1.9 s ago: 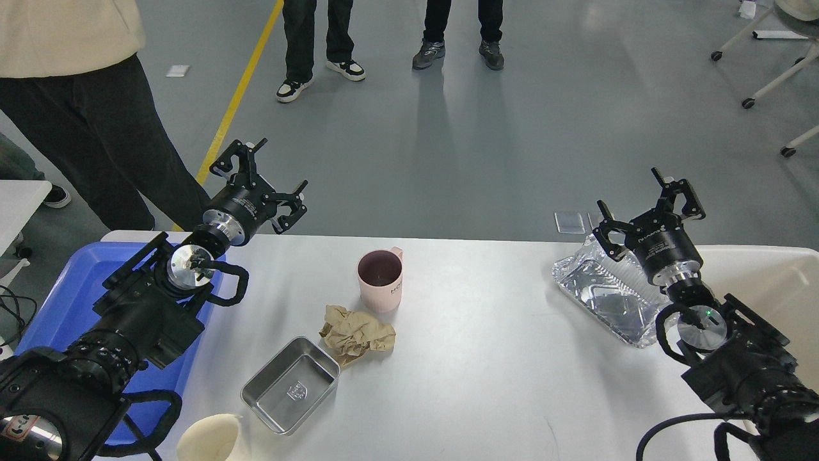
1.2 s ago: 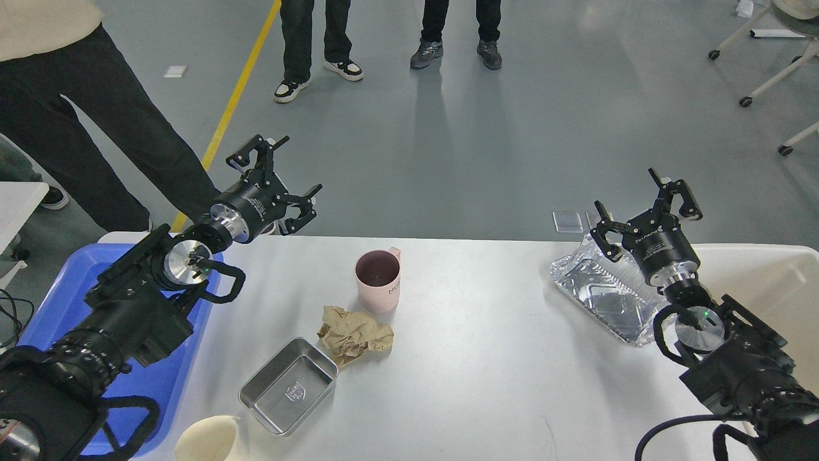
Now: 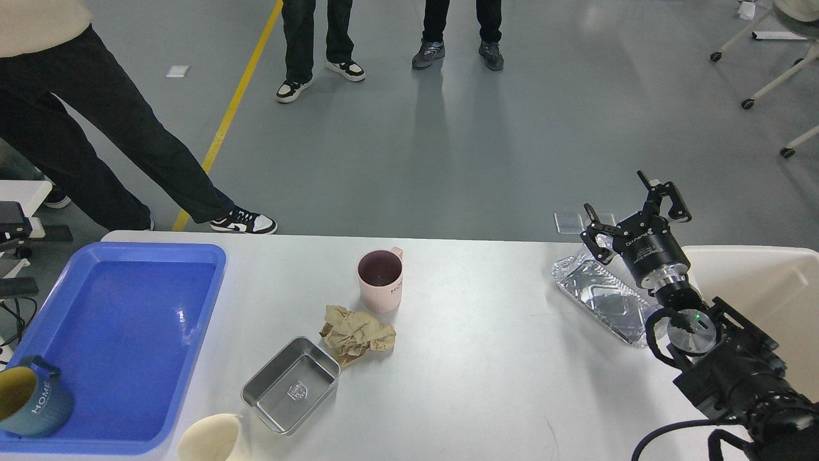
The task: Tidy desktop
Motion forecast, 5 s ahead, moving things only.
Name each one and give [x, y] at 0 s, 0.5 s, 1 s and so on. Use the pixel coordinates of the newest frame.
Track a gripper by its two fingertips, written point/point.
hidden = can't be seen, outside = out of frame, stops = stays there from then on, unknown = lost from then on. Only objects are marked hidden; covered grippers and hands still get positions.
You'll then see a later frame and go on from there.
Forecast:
pink mug: [380, 279] [380, 279] [380, 279] [380, 279] [380, 279] [380, 279] [379, 282] [336, 225] [242, 136] [104, 200] [110, 308]
robot's left gripper: [75, 235]/[42, 282] [159, 228]/[113, 265] [305, 241]/[260, 264] [366, 259]/[329, 273] [373, 271]/[342, 282] [362, 273]/[350, 278] [350, 282]/[350, 282] [329, 223]/[329, 223] [183, 114]/[183, 114] [62, 196]/[62, 196] [66, 305]/[66, 305]

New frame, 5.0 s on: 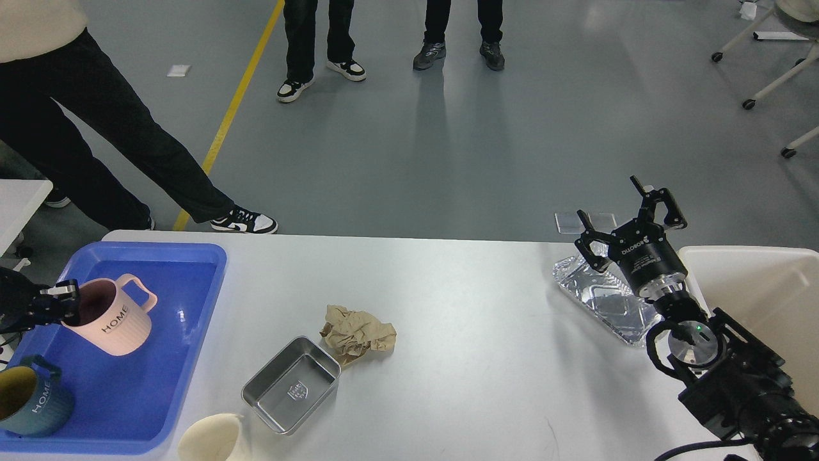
pink mug: [111, 315] [110, 361] [110, 390] stops
robot's left gripper: [69, 310]/[69, 310] [75, 364]/[74, 364] [85, 372]/[68, 377] [98, 288]/[46, 307] [81, 50]/[40, 84] [148, 83]/[124, 129] [50, 125]/[27, 168] outside outside [156, 350]/[107, 365] [249, 338]/[202, 337]

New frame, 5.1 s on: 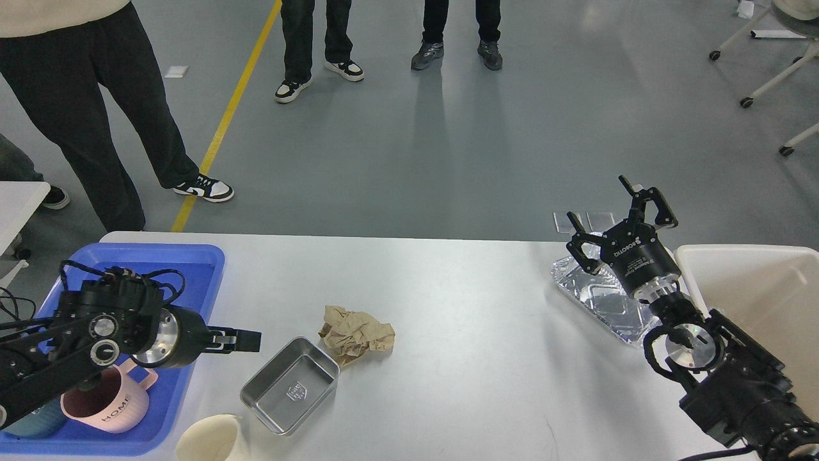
rectangular steel container: [290, 385] [290, 385] [297, 380] [285, 367] [198, 151] [115, 139] [71, 256] [83, 283] [124, 291] [140, 297] [139, 297]
robot's left gripper: [254, 339]/[207, 337] [287, 365]/[252, 358] [274, 371]/[274, 371] [263, 363]/[263, 363] [137, 116]/[137, 116] [82, 144]/[82, 144] [38, 273]/[38, 273] [56, 297]/[56, 297] [102, 301]/[96, 303] [121, 294]/[78, 311] [84, 191]/[42, 221]

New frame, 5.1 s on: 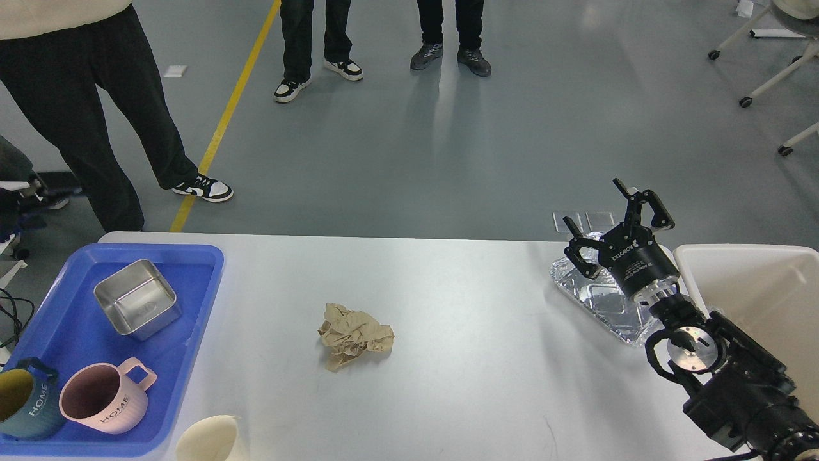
robot's left gripper: [77, 163]/[39, 197] [94, 16]/[92, 72] [253, 105]/[275, 154] [261, 162]/[296, 199] [264, 168]/[300, 204] [281, 169]/[317, 206] [304, 173]/[339, 210] [304, 179]/[339, 215] [298, 194]/[333, 230] [291, 210]/[326, 244] [290, 214]/[325, 248]
robot's right gripper: [610, 176]/[565, 211] [610, 175]/[566, 210] [613, 173]/[568, 208] [624, 174]/[579, 209] [624, 162]/[582, 200] [642, 213]/[666, 253] [810, 307]/outside [775, 314]/outside [670, 298]/[714, 327] [654, 296]/[695, 315] [654, 320]/[669, 327]

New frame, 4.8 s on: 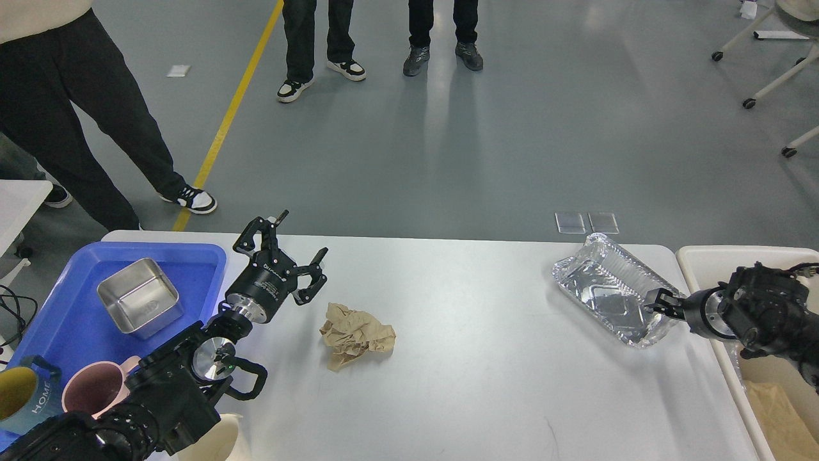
aluminium foil tray: [619, 291] [619, 297] [616, 295] [562, 262] [508, 230] [468, 206] [495, 223] [508, 245] [501, 243] [494, 240] [489, 238]
robot's left gripper: [290, 214]/[325, 248] [290, 214]/[325, 248] [290, 214]/[324, 248] [291, 213]/[326, 247] [287, 212]/[323, 245] [283, 212]/[318, 245] [280, 211]/[315, 245] [275, 213]/[311, 245] [257, 195]/[280, 239] [172, 246]/[163, 302] [63, 261]/[17, 298]
robot's right gripper: [652, 310]/[681, 324] [661, 326]/[661, 326] [661, 313]/[661, 313] [664, 252]/[664, 252] [556, 209]/[556, 209] [508, 232]/[508, 232] [539, 243]/[539, 243] [552, 259]/[552, 259] [549, 253]/[549, 253] [537, 253]/[537, 253] [533, 248]/[533, 248]

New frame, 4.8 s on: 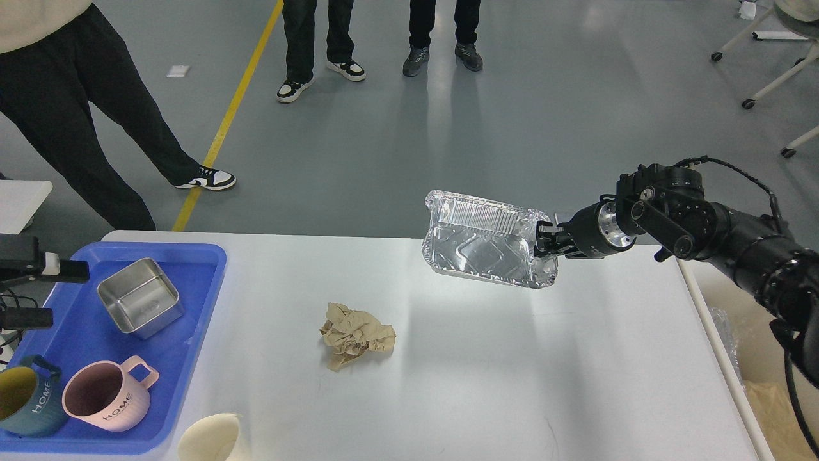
aluminium foil tray: [490, 239] [487, 235] [484, 230] [481, 227] [477, 222] [472, 224] stops
white paper cup: [215, 446] [215, 446] [215, 446] [215, 446] [215, 446] [215, 446] [224, 447] [260, 450] [294, 452] stops
robot's left gripper: [98, 272]/[64, 315] [34, 256]/outside [149, 322]/[94, 326] [228, 375]/[179, 371] [216, 417]/[166, 415] [235, 436]/[188, 431] [238, 452]/[206, 446] [223, 453]/[222, 453] [225, 427]/[224, 427] [251, 395]/[206, 393] [251, 427]/[203, 433]
robot's right gripper: [533, 251]/[533, 251] [532, 245]/[532, 245] [527, 240]/[527, 240] [524, 238]/[524, 238] [519, 233]/[519, 233] [515, 235]/[515, 235] stops

